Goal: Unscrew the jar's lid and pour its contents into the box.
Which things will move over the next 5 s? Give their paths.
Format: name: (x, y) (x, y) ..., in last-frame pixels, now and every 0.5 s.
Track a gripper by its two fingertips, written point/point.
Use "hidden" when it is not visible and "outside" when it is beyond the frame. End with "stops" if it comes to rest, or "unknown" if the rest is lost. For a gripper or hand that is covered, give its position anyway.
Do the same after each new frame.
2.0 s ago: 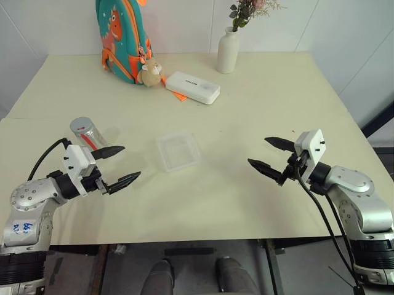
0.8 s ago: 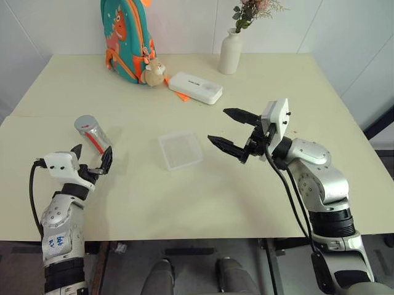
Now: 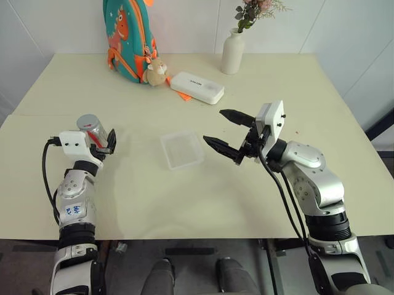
silver jar with red stripe: (97, 135) (98, 134) (152, 151) (174, 149) (180, 146) (185, 147) (190, 148) (188, 143) (187, 140) (189, 140) (186, 137)
grey jar lid with red mark: (88, 122) (89, 120) (148, 135) (171, 133) (179, 130) (184, 129) (190, 129) (187, 124) (185, 121) (187, 120) (185, 118)
left gripper: (82, 130)/(113, 129) (84, 130)/(104, 128) (148, 141)/(159, 151) (171, 139)/(180, 151) (177, 136)/(187, 149) (183, 136)/(192, 150) (188, 137)/(198, 152) (185, 131)/(195, 147) (184, 130)/(194, 146) (186, 129)/(196, 145) (184, 127)/(195, 142)
right gripper: (203, 136)/(219, 111) (204, 138)/(221, 114) (179, 129)/(197, 103) (171, 132)/(189, 109) (168, 134)/(182, 114) (172, 137)/(180, 117) (181, 143)/(184, 118) (180, 143)/(185, 113) (167, 130)/(175, 98) (163, 131)/(172, 101) (184, 127)/(192, 96)

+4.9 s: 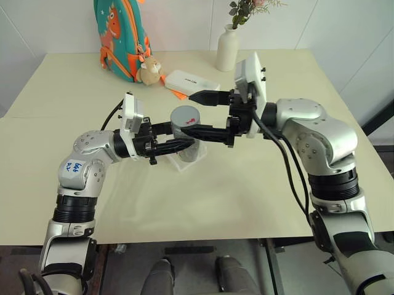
silver jar with red stripe: (187, 137) (185, 138) (185, 138) (184, 137) (183, 138) (183, 138) (184, 138) (184, 138) (184, 138) (177, 137) (175, 128)
grey jar lid with red mark: (185, 117) (183, 119) (183, 119) (182, 117) (182, 118) (182, 118) (182, 118) (182, 118) (180, 75) (268, 125) (273, 156)
left gripper: (185, 127)/(195, 141) (183, 128)/(193, 143) (183, 128)/(193, 143) (182, 127)/(192, 142) (182, 128)/(191, 142) (182, 128)/(192, 143) (182, 128)/(192, 143) (182, 128)/(192, 143) (183, 128)/(192, 144) (175, 128)/(184, 143) (172, 120)/(183, 133)
right gripper: (180, 128)/(188, 98) (196, 121)/(204, 92) (163, 126)/(175, 96) (191, 119)/(204, 90) (190, 116)/(202, 87) (177, 121)/(188, 92) (172, 125)/(182, 96) (167, 128)/(177, 102) (167, 77)/(176, 65) (254, 127)/(269, 115) (265, 147)/(287, 138)

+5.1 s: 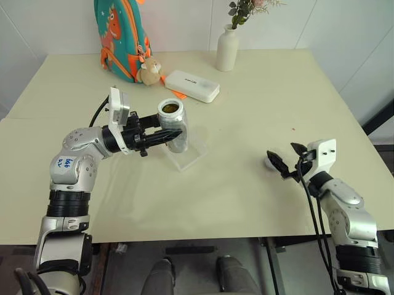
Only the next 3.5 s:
silver jar with red stripe: (174, 126) (152, 115) (152, 113) (158, 104) (171, 107) (169, 101) (130, 102) (98, 116)
left gripper: (172, 119)/(183, 131) (150, 108)/(161, 119) (150, 106)/(159, 120) (154, 101)/(164, 95) (173, 111)/(181, 106) (171, 106)/(179, 100) (121, 99)/(138, 101) (87, 112)/(105, 113)
right gripper: (267, 151)/(291, 143) (230, 151)/(244, 127) (216, 156)/(228, 129) (217, 151)/(232, 127) (216, 144)/(232, 122) (218, 138)/(236, 118) (220, 141)/(237, 120) (221, 144)/(237, 123)

